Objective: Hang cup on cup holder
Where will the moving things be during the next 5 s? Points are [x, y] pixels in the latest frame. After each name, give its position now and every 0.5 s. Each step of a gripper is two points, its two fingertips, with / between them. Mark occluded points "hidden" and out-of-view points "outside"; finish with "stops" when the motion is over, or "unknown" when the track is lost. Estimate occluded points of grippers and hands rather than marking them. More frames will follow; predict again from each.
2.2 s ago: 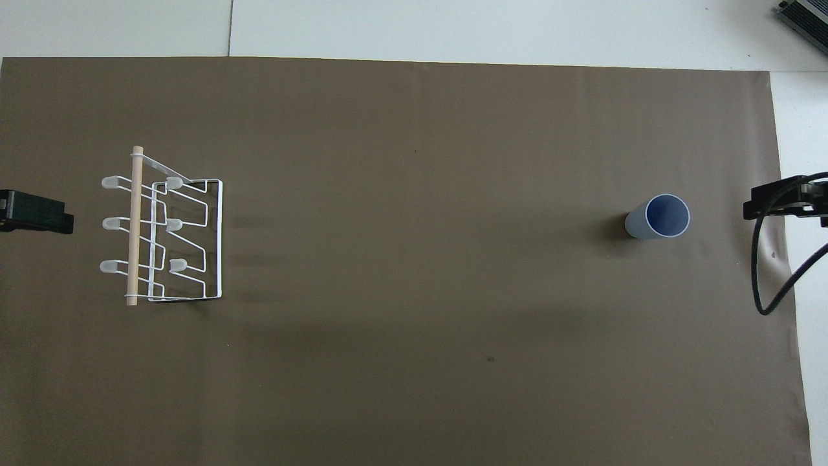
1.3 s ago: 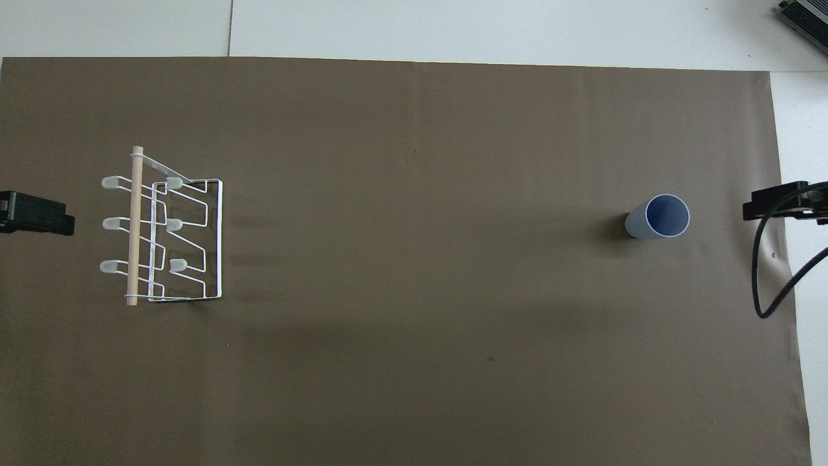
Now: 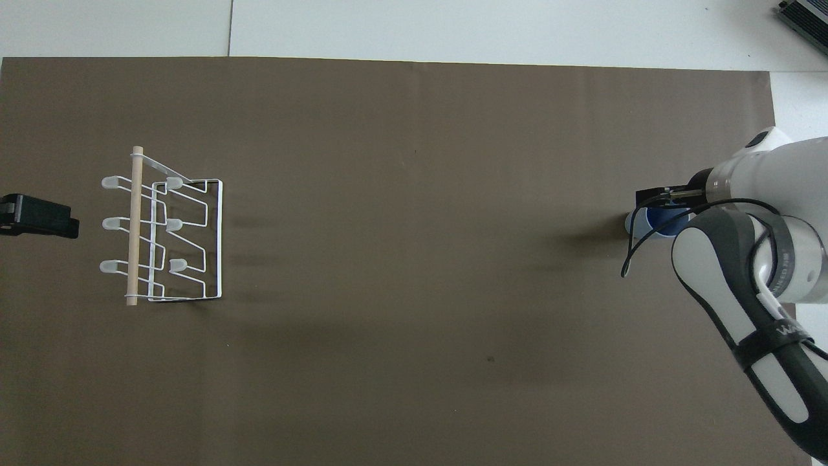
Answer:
blue cup: [659, 217] [659, 217] [659, 217] [654, 217] [645, 208] [603, 182] [533, 151] [519, 152] [323, 174] [279, 175] [268, 166]
robot's left gripper: [68, 228]/outside [68, 228]/outside [68, 228]/outside [70, 229]/outside [69, 230]/outside [69, 230]/outside [80, 228]/[7, 236] [112, 216]/[63, 245] [143, 190]/[130, 246] [129, 131]/[150, 208] [157, 122]/[185, 202]
robot's right gripper: [685, 198]/[635, 200] [655, 203]/[607, 206] [645, 219]/[601, 221] [627, 220]/[619, 221] [629, 214]/[626, 214] [592, 174]/[589, 173] [503, 143]/[501, 142] [380, 154]/[377, 153] [290, 165]/[288, 163] [267, 164]/[264, 162] [257, 152]/[254, 150]

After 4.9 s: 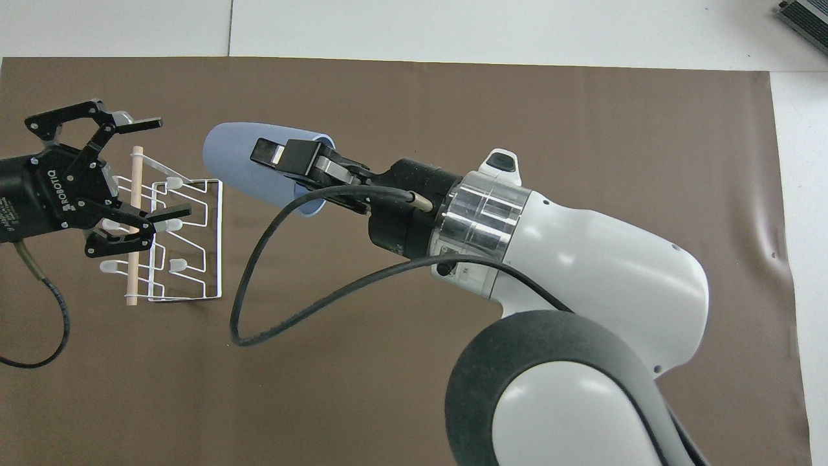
blue cup: [269, 166] [258, 172] [249, 185] [252, 182] [257, 176] [262, 173] [251, 176] [219, 190] [189, 203] [160, 202] [140, 174]
robot's left gripper: [158, 123]/[185, 203] [157, 109]/[192, 193] [196, 119]/[224, 203] [204, 121]/[231, 204] [216, 132]/[236, 194] [217, 134]/[236, 193] [216, 137]/[234, 195] [182, 151]/[195, 202] [156, 166]/[154, 209] [124, 171]/[104, 200] [119, 142]/[91, 167]
robot's right gripper: [259, 152]/[255, 150] [247, 159]/[243, 157] [236, 173]/[233, 171] [238, 171]/[234, 170] [244, 165]/[240, 163] [257, 178]/[223, 164] [294, 176]/[242, 149] [316, 162]/[267, 132] [427, 160]/[390, 136] [527, 144]/[483, 134] [639, 171]/[587, 174]

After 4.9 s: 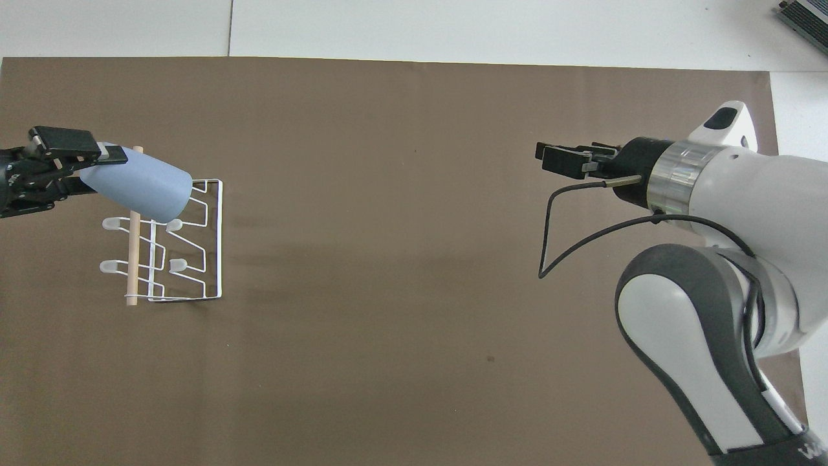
blue cup: [138, 183] [143, 152] [152, 153] [166, 164] [173, 172] [197, 192] stops
robot's left gripper: [120, 148]/[94, 174] [126, 126]/[94, 147] [146, 134]/[113, 151] [154, 144]/[120, 159] [156, 149]/[120, 163] [156, 148]/[103, 164] [118, 169]/[50, 179] [97, 212]/[24, 208] [81, 226]/[6, 223] [67, 225]/outside [54, 224]/outside
robot's right gripper: [614, 159]/[563, 161] [699, 192]/[643, 196] [754, 219]/[690, 216] [767, 232]/[701, 227] [781, 230]/[714, 223] [788, 229]/[721, 221] [785, 229]/[717, 221] [792, 229]/[725, 221] stops

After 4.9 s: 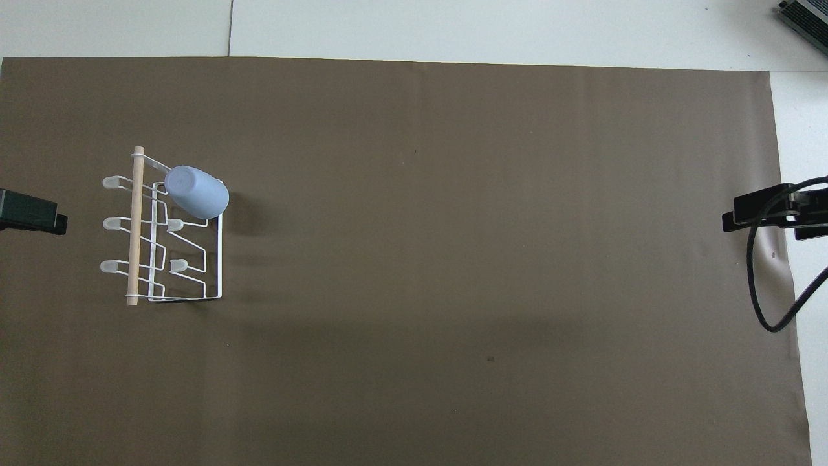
robot's right gripper: [791, 229]/[724, 221] [791, 229]/[724, 221] [791, 229]/[724, 221] [791, 229]/[724, 221] [790, 229]/[722, 221] [803, 204]/[732, 211] outside/[763, 209] outside/[787, 212] [821, 201]/[751, 213] [805, 196]/[738, 207] [813, 194]/[745, 206]

